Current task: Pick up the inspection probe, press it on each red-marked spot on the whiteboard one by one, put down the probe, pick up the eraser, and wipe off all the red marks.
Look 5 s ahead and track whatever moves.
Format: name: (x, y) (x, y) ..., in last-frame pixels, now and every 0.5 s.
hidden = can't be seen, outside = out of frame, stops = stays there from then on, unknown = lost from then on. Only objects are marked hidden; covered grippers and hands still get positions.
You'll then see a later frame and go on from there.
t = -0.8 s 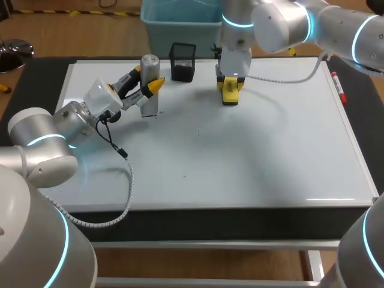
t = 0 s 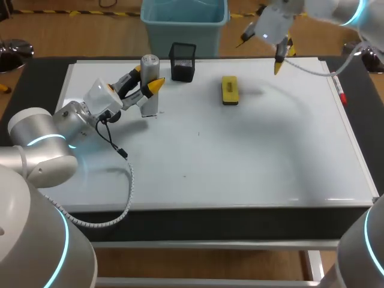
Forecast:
silver cylindrical inspection probe: (149, 86) (149, 86) (149, 86) (150, 73) (151, 53) (152, 32) (163, 20) (178, 15) (184, 21) (186, 25) (188, 30)
robot's left gripper: (153, 72) (153, 72) (153, 72) (153, 72) (154, 56) (149, 19) (167, 1) (182, 2) (188, 9) (189, 11) (196, 17)
robot's right gripper: (256, 61) (276, 47) (285, 46) stops

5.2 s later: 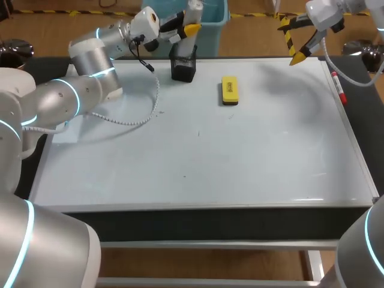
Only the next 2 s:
silver cylindrical inspection probe: (188, 32) (187, 37) (186, 42) (185, 46) (184, 51)
robot's left gripper: (196, 18) (193, 23) (195, 28) stops

